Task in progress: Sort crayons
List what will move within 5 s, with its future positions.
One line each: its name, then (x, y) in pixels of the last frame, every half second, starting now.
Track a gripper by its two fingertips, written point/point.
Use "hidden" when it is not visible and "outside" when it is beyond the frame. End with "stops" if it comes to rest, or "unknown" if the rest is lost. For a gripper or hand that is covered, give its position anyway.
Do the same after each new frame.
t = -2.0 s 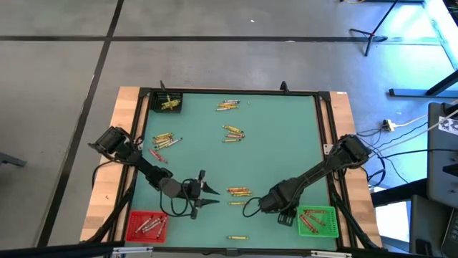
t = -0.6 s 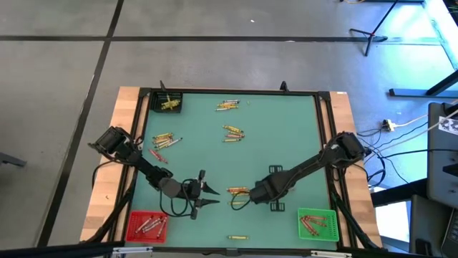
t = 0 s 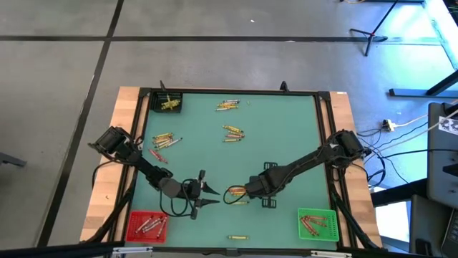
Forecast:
orange crayon: (240, 191) (240, 191) (240, 191) (244, 192) (248, 193) hidden hidden (315, 224) stops
robot's left gripper: (221, 195)/(220, 201) (221, 195)/(220, 201) (221, 195)/(220, 201) (221, 195)/(220, 201) (221, 195)/(220, 201) (221, 196)/(220, 202) (222, 194)/(221, 200) (222, 191)/(221, 197) (228, 173)/(228, 179) (214, 130)/(216, 135) (215, 109)/(216, 113)
robot's right gripper: (268, 190)/(268, 185) (275, 190)/(275, 184) (276, 187)/(276, 185) (273, 186)/(273, 185) (287, 201)/(287, 200) (311, 221)/(311, 220) (317, 225)/(319, 218) (277, 188)/(280, 179) (261, 149)/(264, 142) (248, 143)/(251, 136) (240, 155)/(241, 147)

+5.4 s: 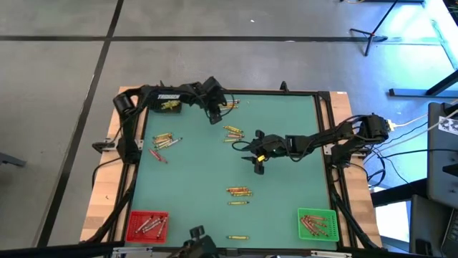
white crayon: (224, 109) (224, 109) (223, 109) hidden hidden hidden hidden (152, 221) (149, 224) (146, 224) (145, 224)
robot's left gripper: (220, 108)/(221, 112) (218, 108)/(219, 112) (218, 114)/(218, 114) (219, 115)/(219, 116) (209, 133)/(209, 134) (185, 172)/(185, 172) (159, 203)/(159, 203) (147, 225)/(148, 227) (164, 212)/(166, 217) (199, 152)/(201, 158) (215, 125)/(216, 130)

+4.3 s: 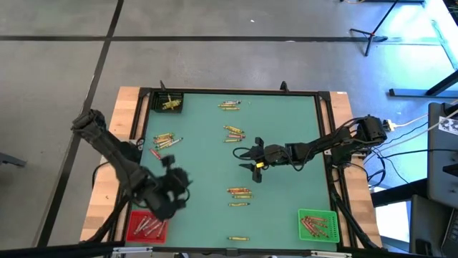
yellow crayon: (227, 105) (227, 105) (227, 105) (227, 105) (227, 105) (227, 105) (227, 105) (225, 104) (208, 101) (188, 98) (172, 97)
robot's left gripper: (192, 174)/(193, 180) (208, 135)/(210, 140) (223, 111)/(224, 116) (219, 103)/(220, 107) (220, 105)/(221, 108) (222, 106)/(222, 109) (221, 108)/(221, 108) (220, 104)/(220, 104) (203, 94)/(204, 95) (172, 101)/(172, 101) (165, 99)/(166, 101)
robot's right gripper: (239, 164)/(240, 157) (244, 164)/(245, 157) (249, 162)/(251, 154) (251, 162)/(253, 155) stops

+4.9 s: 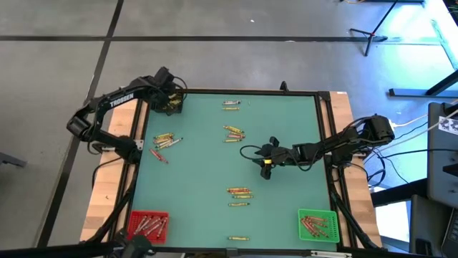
yellow crayon: (230, 109) (230, 109) (230, 109) (230, 109) (230, 109) (230, 110) (231, 110) (228, 109) (212, 99) (192, 88) (172, 84)
robot's left gripper: (165, 100)/(166, 101) (177, 93)/(181, 97) (207, 97)/(209, 101) (220, 104)/(221, 108) (226, 107)/(227, 111) (225, 109)/(226, 112) (224, 111)/(224, 112) (222, 110)/(222, 110) (213, 101)/(213, 101) (184, 89)/(184, 89) (167, 87)/(167, 87)

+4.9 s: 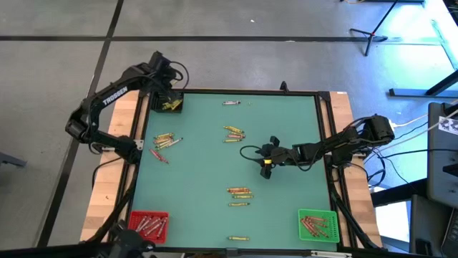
yellow crayon: (172, 83) (172, 87) (172, 90) (173, 96) (176, 104) (176, 104) (176, 104) hidden hidden (176, 104) (176, 104)
robot's left gripper: (169, 87)/(169, 87) (164, 93)/(164, 93) (164, 95)/(164, 95) (165, 99)/(165, 99) (164, 96)/(166, 100) (184, 90)/(186, 94) (208, 100)/(209, 105) (224, 114)/(225, 119) (226, 123)/(226, 127) (228, 104)/(229, 108) (223, 98)/(225, 102)

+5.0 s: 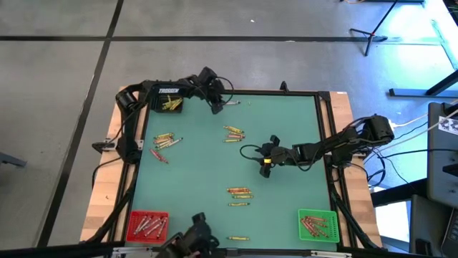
white crayon: (230, 103) hidden hidden hidden (221, 113) hidden hidden (209, 118) (210, 123) hidden hidden
robot's left gripper: (223, 98)/(225, 102) (224, 104)/(225, 107) (224, 104)/(225, 105) (220, 109)/(220, 109) (223, 106)/(223, 108) (208, 114)/(210, 117) (211, 114)/(214, 117) (211, 116)/(214, 119) (213, 120)/(213, 121) (214, 126)/(214, 126) (200, 154)/(200, 155)

